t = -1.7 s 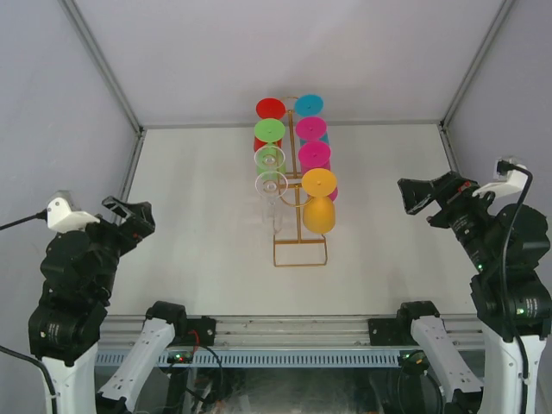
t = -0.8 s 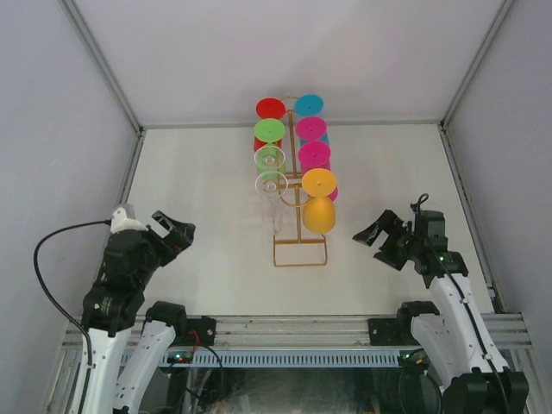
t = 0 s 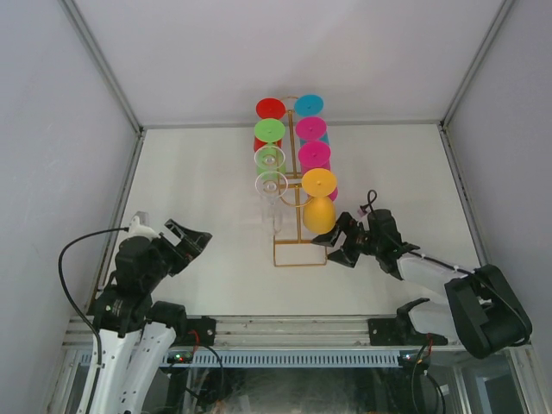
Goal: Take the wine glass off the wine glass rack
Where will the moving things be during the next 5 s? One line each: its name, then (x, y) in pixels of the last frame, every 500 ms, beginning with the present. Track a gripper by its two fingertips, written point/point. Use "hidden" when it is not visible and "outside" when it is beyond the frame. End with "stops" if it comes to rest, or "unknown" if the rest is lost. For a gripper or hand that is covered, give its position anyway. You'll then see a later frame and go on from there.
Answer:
orange wine glass: (319, 202) (315, 202) (310, 203) (305, 204) (305, 204) (293, 197) (277, 189) (273, 187) stops
gold wire glass rack: (296, 188) (293, 188) (290, 188) (286, 188) (286, 188) (277, 183) (264, 177) stops
pink wine glass: (319, 173) (316, 173) (313, 174) (310, 175) (310, 175) (298, 170) (284, 162) stops
pink wine glass: (314, 148) (312, 149) (310, 149) (308, 149) (308, 149) (298, 144) (285, 138) stops
blue wine glass: (312, 123) (311, 124) (310, 125) (310, 126) (310, 126) (301, 121) (290, 115) stops
red wine glass: (269, 127) (269, 126) (268, 126) (267, 125) (267, 125) (260, 120) (249, 114) stops
green wine glass: (270, 149) (269, 149) (268, 149) (267, 148) (267, 148) (258, 143) (246, 136) stops
clear wine glass: (272, 201) (267, 200) (263, 199) (259, 198) (259, 198) (247, 191) (232, 181) stops
clear wine glass: (271, 174) (267, 174) (264, 173) (261, 173) (260, 173) (250, 166) (237, 157) stops
robot's left gripper: (190, 251)/(209, 235) (189, 256)/(208, 239) (188, 258)/(206, 241) (187, 258)/(206, 241) (187, 258)/(206, 241) (187, 258)/(205, 241) (187, 257)/(205, 240) (184, 258)/(202, 241) (173, 257)/(193, 240) (168, 255)/(189, 238) (172, 251)/(192, 237)
robot's right gripper: (312, 241)/(325, 255) (297, 237)/(308, 253) (299, 231)/(312, 249) (325, 232)/(338, 249) (298, 240)/(312, 254) (276, 226)/(287, 241) (261, 217)/(272, 232) (270, 220)/(285, 233) (309, 220)/(324, 235) (322, 175)/(330, 186) (294, 172)/(302, 182)

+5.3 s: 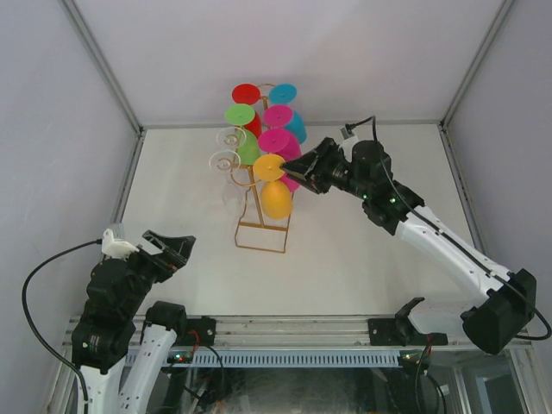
orange wine glass: (273, 187) (276, 188) (277, 188) (274, 187) (276, 180) (279, 176) (285, 176) (297, 179) (310, 216) (318, 230) (320, 235)
robot's left gripper: (172, 251)/(192, 237) (171, 251)/(191, 237) (171, 252)/(190, 237) (172, 251)/(191, 237) (171, 250)/(191, 236) (175, 248)/(195, 235) (177, 242)/(194, 234) (192, 240)/(207, 238) (215, 241)/(223, 243) (257, 254)/(266, 257) (293, 252)/(305, 259)
robot's right gripper: (282, 166)/(288, 173) (283, 167)/(285, 170) (285, 167)/(286, 168) (282, 168)/(283, 170) (284, 166)/(284, 166) (291, 160)/(291, 160) (296, 162)/(297, 162) (307, 167)/(307, 167) (324, 214)/(324, 215) (338, 231)/(339, 231) (334, 244)/(334, 244)

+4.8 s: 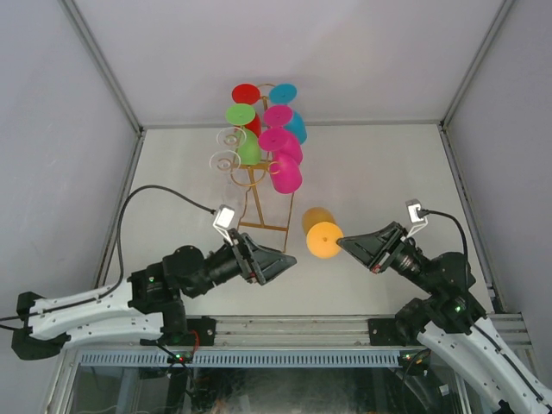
orange wine glass: (322, 233) (316, 239) (311, 245) (315, 250) (317, 247) (312, 245) (293, 245) (293, 261) (301, 273) (298, 281) (298, 284)
robot's left gripper: (281, 252)/(294, 258) (309, 257)/(314, 261) (312, 258)/(312, 258) (314, 264)/(315, 265) (325, 271)/(327, 274) (323, 274)/(323, 274) (296, 283)/(296, 283) (282, 303)/(282, 303) (283, 314)/(283, 314) (275, 318)/(275, 318) (270, 317)/(270, 317)
robot's right gripper: (338, 240)/(338, 239) (334, 247)/(334, 247) (329, 252)/(329, 251) (326, 251)/(326, 251) (333, 251)/(333, 251) (334, 256)/(334, 247) (350, 227)/(365, 221) (345, 223)/(355, 227) (321, 242)/(325, 245) (310, 259)/(312, 259) (307, 271)/(306, 270)

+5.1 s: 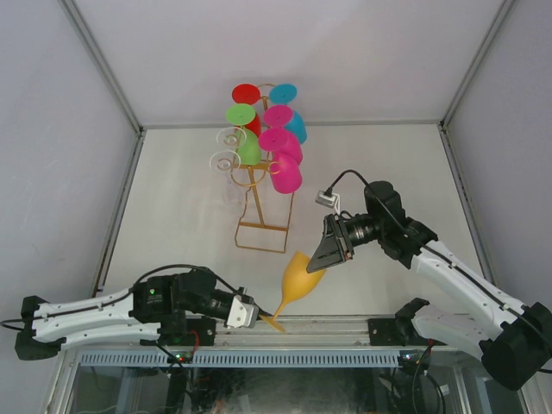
orange wine glass: (298, 285) (299, 283) (300, 284) (307, 283) (334, 259) (365, 238) (370, 225) (356, 214) (342, 200) (338, 194) (340, 194)
robot's left gripper: (270, 317)/(270, 317) (271, 315)/(271, 315) (271, 314)/(271, 314) (270, 298)/(267, 323) (270, 273)/(277, 308) (269, 268)/(284, 285) (227, 264)/(246, 261) (210, 256)/(236, 253) (208, 255)/(234, 253) (209, 255)/(236, 255) (213, 255)/(239, 254)
robot's right gripper: (307, 270)/(306, 270) (305, 265)/(305, 264) (305, 266)/(305, 266) (310, 268)/(310, 268) (341, 247)/(341, 247) (364, 225)/(365, 225) (366, 212)/(367, 212) (348, 200)/(348, 200) (331, 187)/(332, 187) (328, 183)/(328, 183) (329, 181)/(331, 180)

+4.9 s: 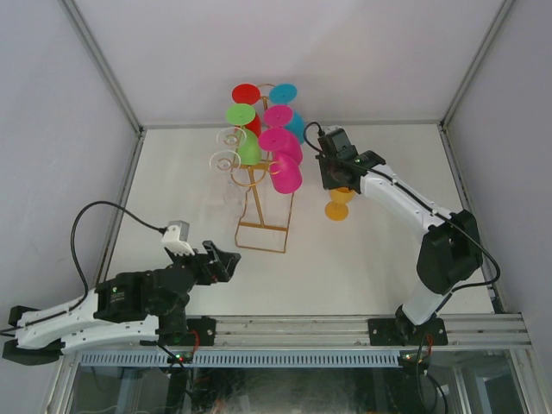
robot's right gripper: (330, 182)/(331, 182) (328, 181)/(330, 181) (326, 181)/(329, 180) (325, 177)/(327, 176) (331, 161)/(344, 160) (333, 151)/(352, 159) (322, 140)/(328, 158) (295, 132)/(302, 146) (289, 129)/(295, 139) (284, 133)/(288, 140) (284, 133)/(289, 138)

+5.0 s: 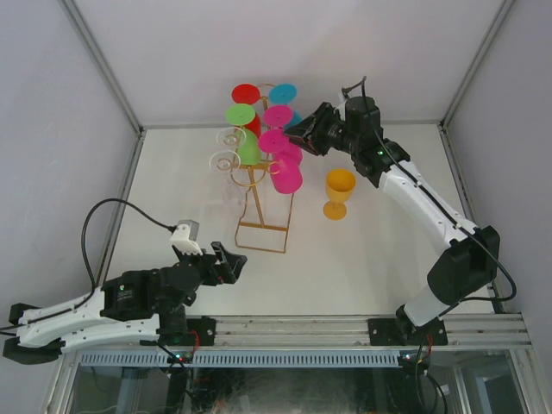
pink wine glass: (281, 162) (281, 162) (281, 162) (281, 162) (281, 162) (281, 162) (282, 162) (284, 160) (285, 158) (290, 154) (300, 148)
robot's right gripper: (284, 133)/(289, 138) (285, 133)/(288, 137) (286, 134)/(287, 135) (287, 135)/(289, 137) (287, 135)/(288, 137) (286, 136)/(287, 138) (287, 137)/(287, 137) (288, 136)/(288, 136) (289, 134)/(289, 135) (295, 131)/(295, 131) (305, 127)/(305, 127)

